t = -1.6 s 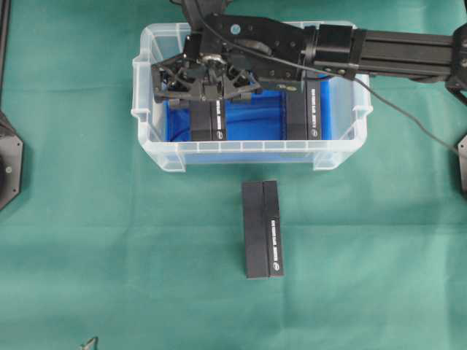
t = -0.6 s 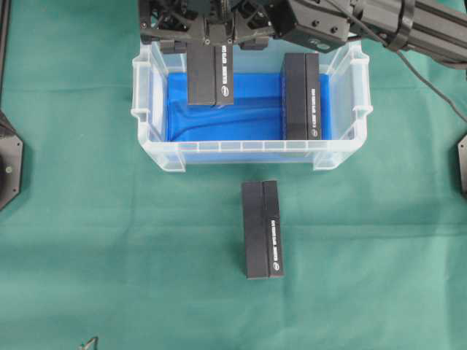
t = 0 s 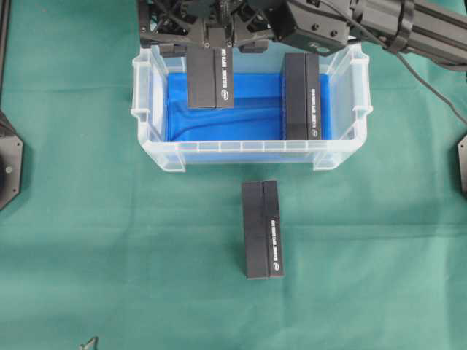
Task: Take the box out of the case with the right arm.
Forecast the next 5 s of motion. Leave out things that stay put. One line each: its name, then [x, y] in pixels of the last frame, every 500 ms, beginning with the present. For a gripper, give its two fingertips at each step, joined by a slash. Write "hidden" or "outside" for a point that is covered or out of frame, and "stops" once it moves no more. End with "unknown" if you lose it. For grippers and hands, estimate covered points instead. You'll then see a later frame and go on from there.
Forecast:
black rectangular box: [209, 50] [209, 50] [209, 50] [209, 50] [209, 50] [206, 73] [205, 144] [208, 199] [208, 220] [198, 234] [198, 237]
robot's right gripper: [183, 44]/[230, 47] [183, 45]/[230, 48] [183, 45]/[230, 48] [183, 45]/[230, 48] [183, 45]/[230, 48] [180, 60]/[227, 64] [172, 130]/[221, 134] [182, 204]/[232, 206] [181, 199]/[229, 202] [174, 220]/[216, 222] [182, 236]/[219, 238]

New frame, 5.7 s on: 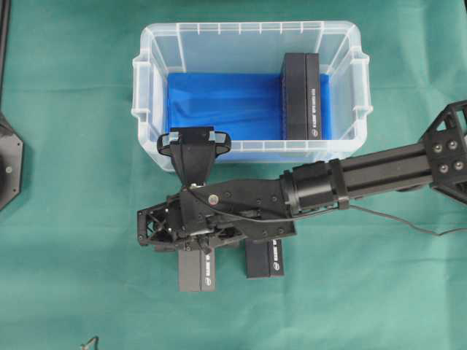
robot's right gripper: [177, 230]/[214, 232] [171, 231]/[221, 234] [174, 229]/[224, 231] [174, 204]/[230, 206] [176, 199]/[233, 197] [242, 189]/[298, 189] [358, 180]/[415, 181] [406, 173]/[461, 173] [406, 128]/[460, 128] [406, 68]/[458, 68] [403, 70]/[456, 70]

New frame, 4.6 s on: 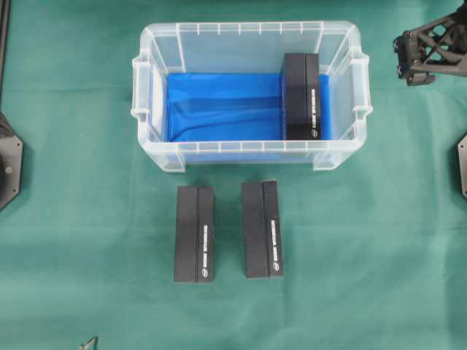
robot's right gripper: [404, 70]/[457, 70] [403, 71]/[456, 71] [357, 67]/[408, 67] [286, 66]/[338, 64] [282, 66]/[336, 65] [282, 66]/[337, 65] [282, 66]/[337, 65] [282, 66]/[337, 65] [282, 66]/[337, 65] [286, 71]/[340, 69] [284, 85]/[335, 83]

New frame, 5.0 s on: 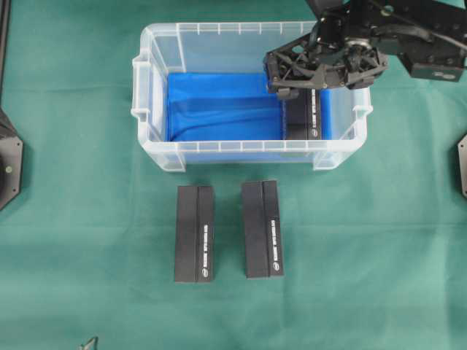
black rectangular box: [301, 98] [302, 98] [304, 98] [305, 98] [306, 97] [310, 87] [319, 72] [324, 64] stops
robot's right gripper: [284, 86]/[335, 84] [279, 97]/[327, 94] [278, 97]/[325, 96] [286, 97]/[320, 96] [287, 96]/[321, 96] [291, 78]/[329, 77] [304, 50]/[347, 49] [305, 42]/[350, 41] stops

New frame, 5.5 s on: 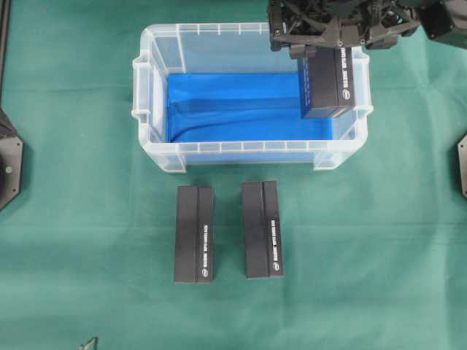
black rectangular box: [325, 63] [326, 80] [328, 116] [332, 185] [340, 217] [342, 217] [339, 222] [335, 232] [332, 235] [330, 234] [330, 232]
robot's right gripper: [306, 41]/[351, 40] [304, 52]/[349, 52] [306, 103]/[352, 104] [314, 170]/[361, 170] [322, 203]/[370, 202] [325, 201]/[373, 201] [314, 210]/[357, 210] [318, 222]/[354, 223] [319, 223]/[355, 225] [313, 222]/[364, 225] [313, 221]/[362, 225]

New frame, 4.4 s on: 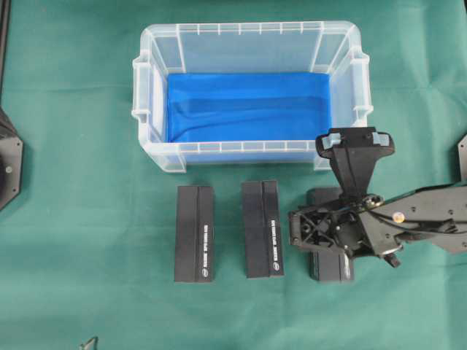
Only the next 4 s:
robot's right gripper: [313, 222]/[363, 226] [313, 222]/[361, 225] [331, 204]/[387, 208] [336, 196]/[394, 200] [376, 186]/[435, 190] [432, 175]/outside [435, 160]/outside [438, 110]/outside unknown

